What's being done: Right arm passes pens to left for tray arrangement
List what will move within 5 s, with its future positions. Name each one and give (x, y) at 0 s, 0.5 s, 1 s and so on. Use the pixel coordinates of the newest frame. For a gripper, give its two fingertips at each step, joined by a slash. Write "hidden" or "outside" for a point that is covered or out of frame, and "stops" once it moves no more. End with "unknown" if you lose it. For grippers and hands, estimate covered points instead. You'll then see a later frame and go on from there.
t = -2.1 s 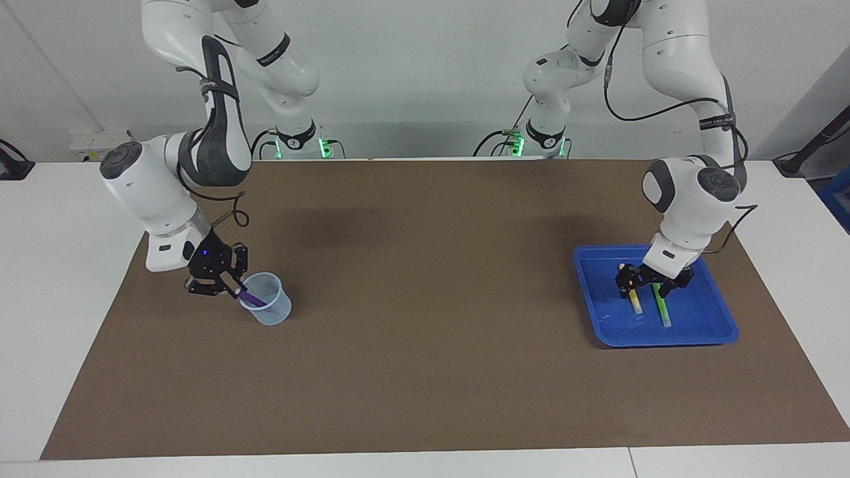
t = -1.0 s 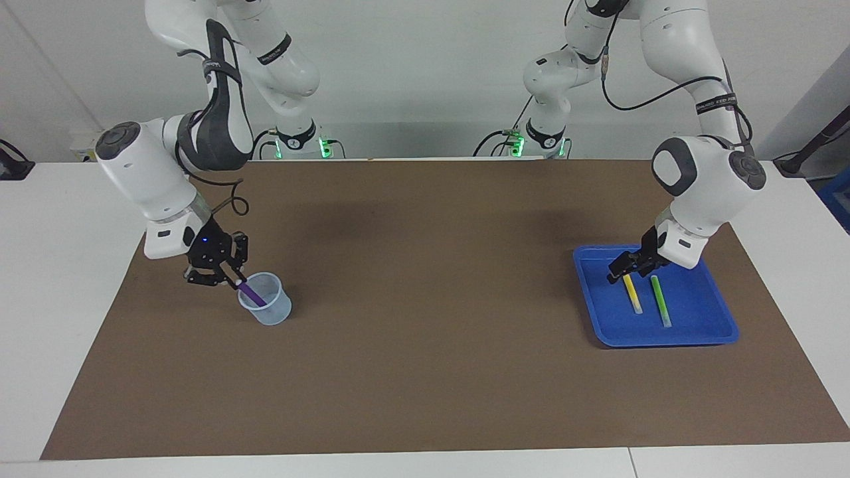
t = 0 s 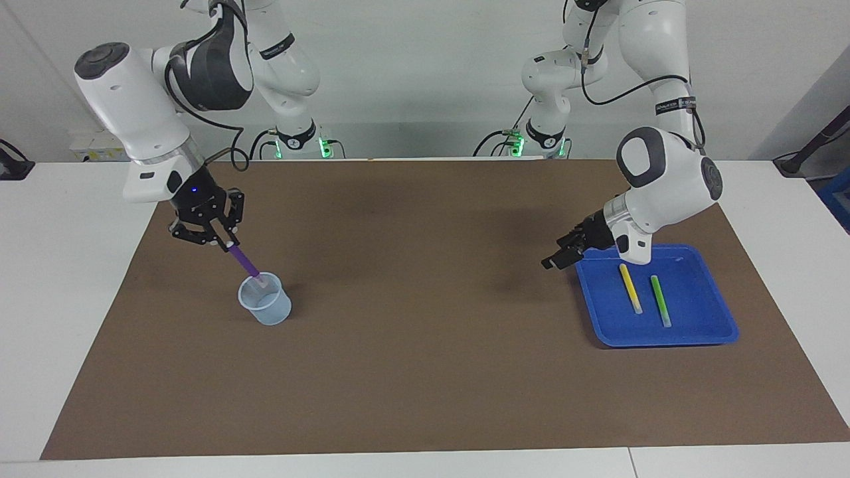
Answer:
purple pen: (247, 264) (333, 251) (373, 250) (407, 250) (419, 244) (422, 240) (426, 237) (429, 235) (445, 231) (469, 232) (511, 238)
robot's left gripper: (531, 262)/(539, 240) (491, 253)/(497, 227) (462, 255)/(463, 226) (435, 258)/(431, 229) (431, 262)/(423, 232) (408, 250)/(405, 235) (410, 246)/(410, 242) (414, 245)/(413, 243) (429, 244)/(429, 242) (457, 244)/(458, 242) (497, 250)/(498, 248)
robot's right gripper: (237, 239)/(246, 234) (317, 231)/(326, 227) (358, 238)/(367, 235) (392, 230)/(401, 227) (403, 224)/(412, 222) (408, 222)/(416, 220) (412, 220)/(420, 218) (415, 218)/(424, 216) (427, 213)/(436, 211) (423, 219)/(438, 214) (394, 223)/(437, 211)

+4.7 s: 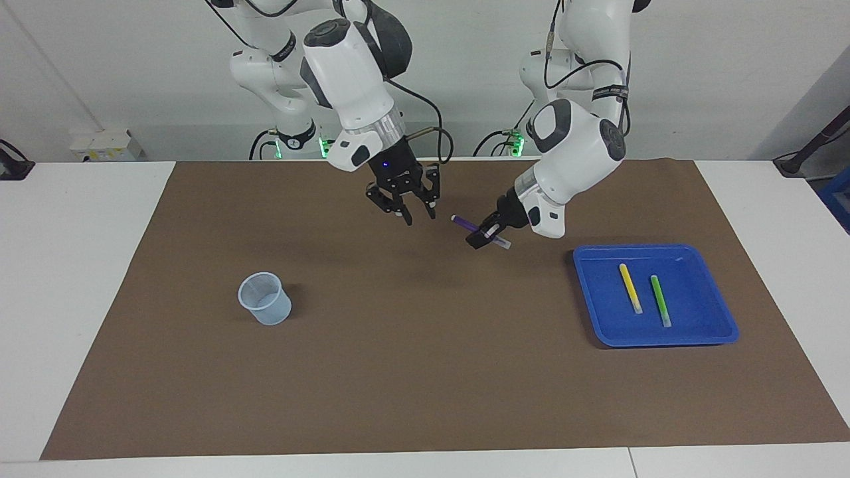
purple pen: (481, 232) (539, 243) (593, 253) (627, 270) (627, 290) (617, 302) stops
robot's left gripper: (479, 248)/(480, 246) (531, 253)/(533, 252) (584, 261)/(586, 260) (624, 285)/(627, 285) (619, 301)/(621, 301) (612, 304)/(620, 304) (602, 303)/(631, 301) (609, 301)/(644, 298) (621, 272)/(662, 268) (632, 249)/(677, 245) (625, 246)/(670, 243)
robot's right gripper: (399, 225)/(431, 217) (394, 223)/(437, 211) (385, 226)/(429, 215) (323, 251)/(368, 238) (294, 256)/(339, 242) (268, 253)/(313, 243) (232, 233)/(280, 227) (209, 205)/(260, 202) (189, 193)/(242, 192) (192, 190)/(245, 189) (182, 189)/(236, 188)

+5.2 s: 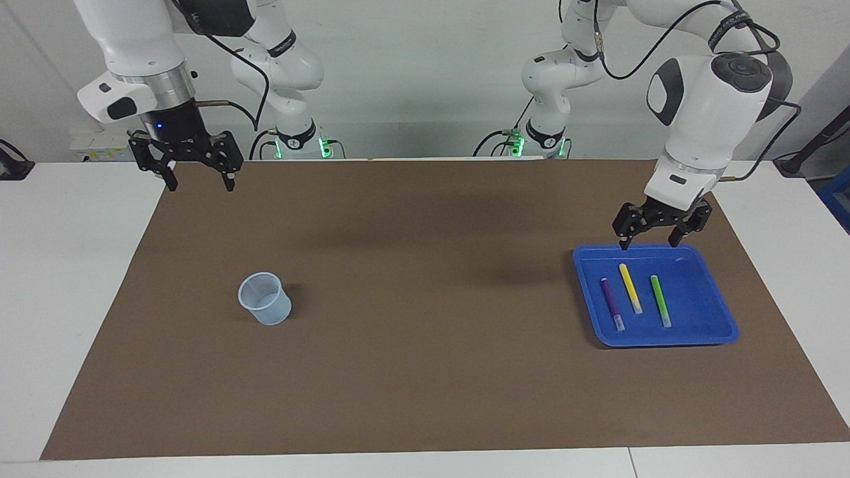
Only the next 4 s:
robot's left gripper: (626, 247)/(672, 243) (628, 247)/(674, 243) (648, 239)/(694, 233) (656, 230)/(702, 223) (645, 228)/(693, 222) (649, 229)/(697, 222) (649, 229)/(696, 222) (643, 223)/(685, 218) (648, 210)/(689, 206)
robot's right gripper: (176, 188)/(229, 188) (172, 187)/(224, 188) (175, 185)/(227, 185) (176, 180)/(229, 180) (176, 164)/(228, 164) (192, 167)/(239, 165) (204, 183)/(249, 182) (211, 195)/(255, 193) (207, 193)/(251, 191)

